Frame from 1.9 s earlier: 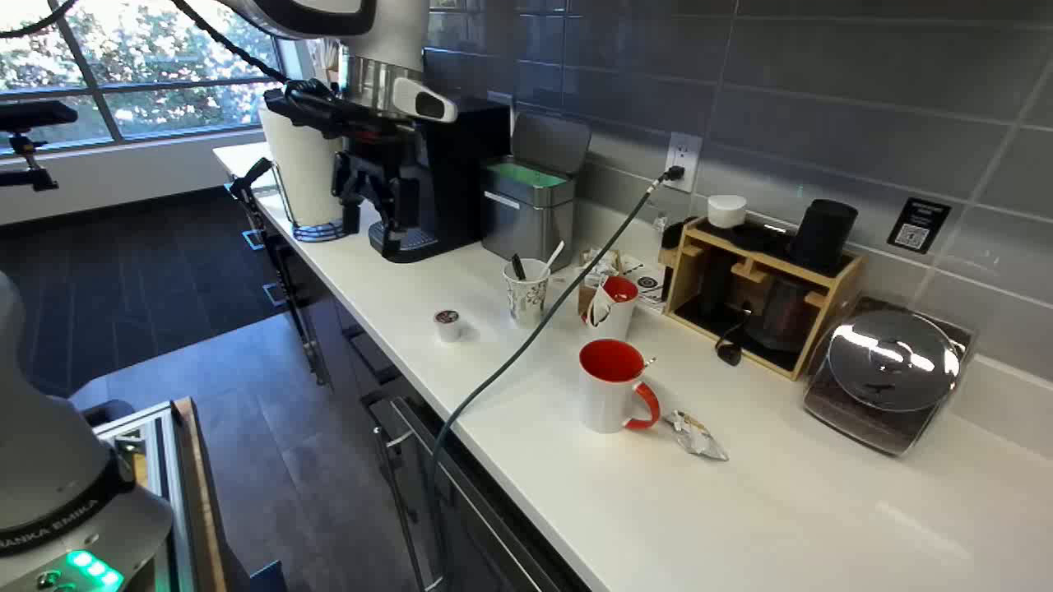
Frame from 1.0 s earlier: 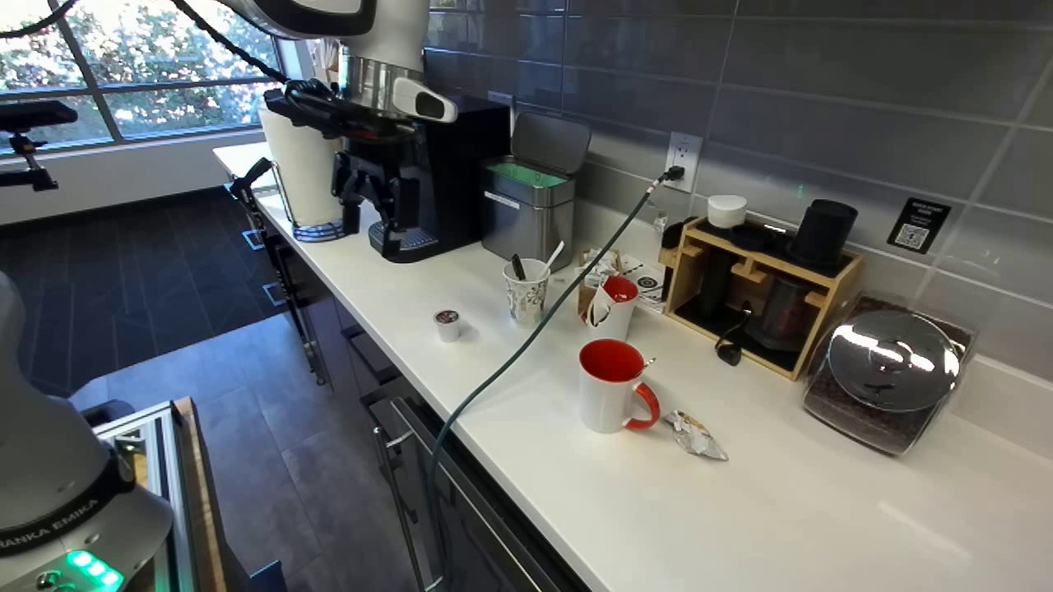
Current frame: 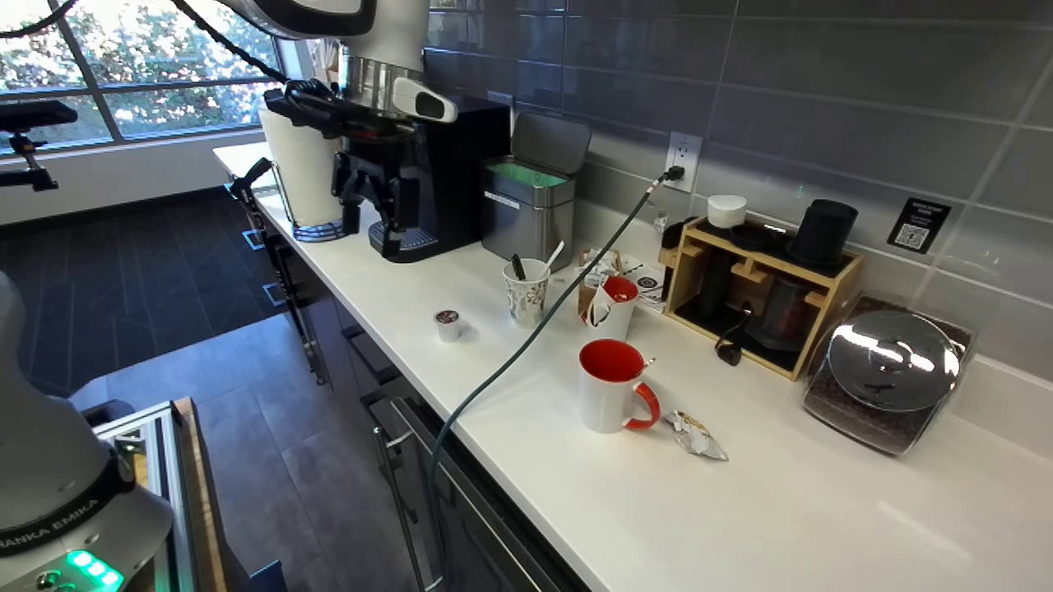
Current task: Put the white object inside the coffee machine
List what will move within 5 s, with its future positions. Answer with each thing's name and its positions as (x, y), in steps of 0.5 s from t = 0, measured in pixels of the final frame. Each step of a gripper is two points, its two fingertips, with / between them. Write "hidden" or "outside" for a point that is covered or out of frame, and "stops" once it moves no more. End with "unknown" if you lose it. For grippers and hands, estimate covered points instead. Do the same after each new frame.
white coffee pod: (448, 326) (448, 326) (448, 326) (448, 326) (448, 326) (448, 326) (448, 326) (448, 326) (439, 313) (416, 283) (394, 253)
gripper: (391, 258)/(353, 237) (391, 258)/(353, 237) (413, 258)/(377, 237) (436, 295)/(414, 270) (431, 303)/(413, 278) (448, 312)/(436, 291) (452, 324)/(440, 304) (459, 329)/(438, 310) (457, 329)/(440, 314) (456, 325)/(443, 313) (427, 277)/(410, 272)

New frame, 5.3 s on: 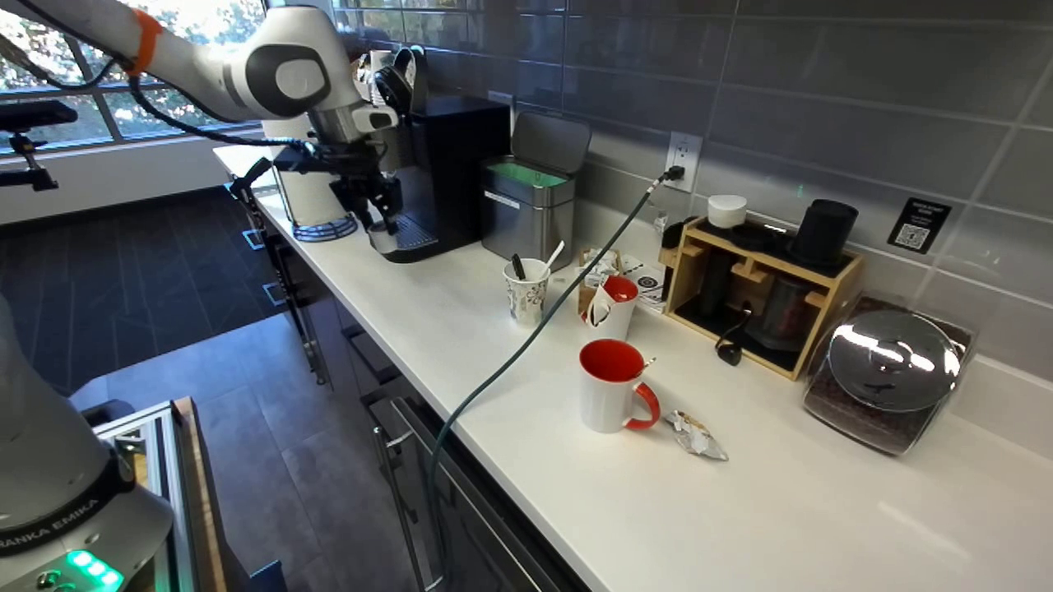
white coffee pod: (382, 237) (361, 204) (350, 174) (345, 147) (340, 119) (343, 110) (352, 108) (364, 107) (369, 112) (372, 119) (375, 130)
gripper: (395, 233)/(374, 232) (367, 184)/(343, 186) (366, 169)/(342, 172) (345, 111)/(323, 112) (347, 108)/(326, 108) (350, 92)/(337, 93) (354, 101)/(341, 102) (369, 97)/(355, 98) (375, 103)/(362, 104) (377, 109)/(364, 110) (376, 99)/(355, 101)

